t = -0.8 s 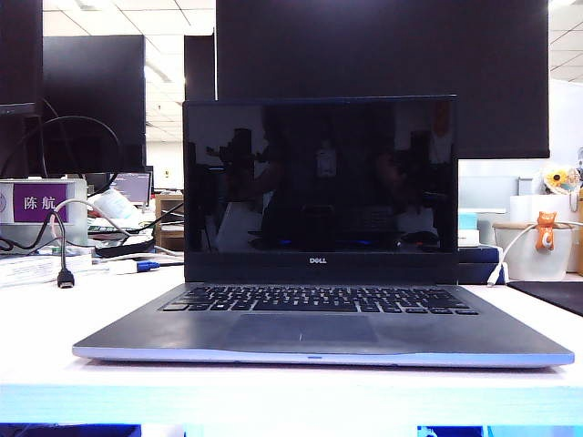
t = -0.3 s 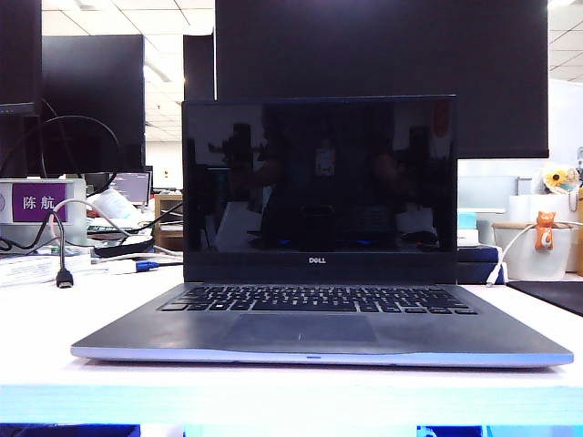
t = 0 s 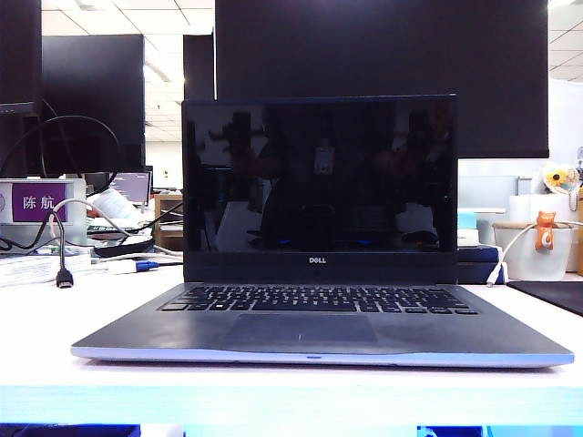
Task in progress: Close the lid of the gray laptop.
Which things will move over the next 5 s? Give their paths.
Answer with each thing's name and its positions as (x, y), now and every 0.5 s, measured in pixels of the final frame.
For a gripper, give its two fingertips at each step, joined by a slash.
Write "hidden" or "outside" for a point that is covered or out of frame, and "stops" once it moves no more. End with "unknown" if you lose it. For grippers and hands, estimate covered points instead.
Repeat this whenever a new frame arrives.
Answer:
gray Dell laptop: (322, 237) (322, 237) (322, 237) (322, 237) (322, 237) (322, 237) (323, 232) (323, 230) (323, 237) (323, 258) (322, 272)
robot's left gripper: outside outside outside (176, 3)/(176, 3) (204, 73)/(204, 73) (222, 111)/(222, 111) (237, 120)/(237, 120) (249, 146)/(249, 146) (290, 126)/(290, 126) (260, 159)/(260, 159) (284, 198)/(284, 198)
robot's right gripper: outside outside (568, 73)/(568, 73) outside (539, 40)/(539, 40) (531, 33)/(531, 33) (531, 33)/(531, 33) (531, 32)/(531, 32) (532, 33)/(532, 33) stops

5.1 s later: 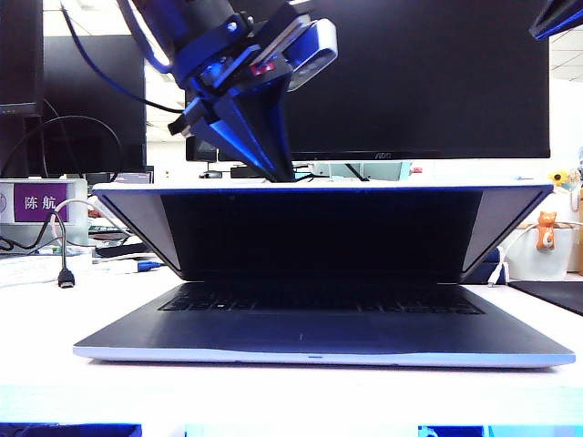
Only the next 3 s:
gray Dell laptop: (322, 274) (322, 322) stops
robot's left gripper: (293, 195)/(293, 195) (276, 241)/(276, 241) (111, 28)/(111, 28) outside outside outside outside
robot's right gripper: (534, 37)/(534, 37) (537, 40)/(537, 40) (538, 36)/(538, 36) outside outside outside outside

